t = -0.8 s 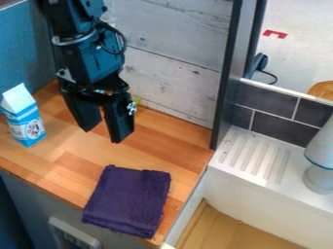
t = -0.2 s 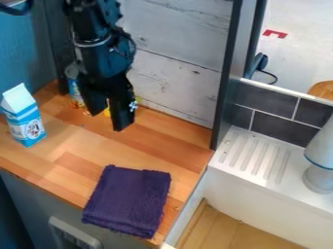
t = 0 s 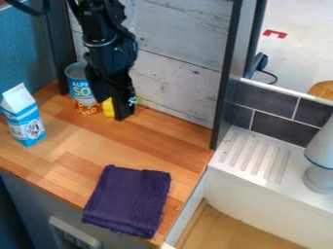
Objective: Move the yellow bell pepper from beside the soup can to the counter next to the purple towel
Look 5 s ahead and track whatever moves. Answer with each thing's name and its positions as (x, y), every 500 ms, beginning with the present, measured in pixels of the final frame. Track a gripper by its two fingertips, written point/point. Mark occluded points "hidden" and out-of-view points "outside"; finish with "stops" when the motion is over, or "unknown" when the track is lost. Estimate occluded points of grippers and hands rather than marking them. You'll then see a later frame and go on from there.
yellow bell pepper: (119, 104) (119, 104) (119, 104) (120, 104) (120, 104) (121, 103) (120, 99) (135, 103) (159, 126) (168, 144) (170, 149)
black robot gripper: (123, 119)/(102, 101) (135, 108)/(125, 95) (127, 104)/(123, 92) (121, 104)/(118, 91) (118, 105)/(116, 92) (120, 110)/(117, 97) (119, 110)/(117, 97) (133, 114)/(132, 100) (155, 138)/(156, 123) (162, 149)/(162, 133) (161, 141)/(159, 126)

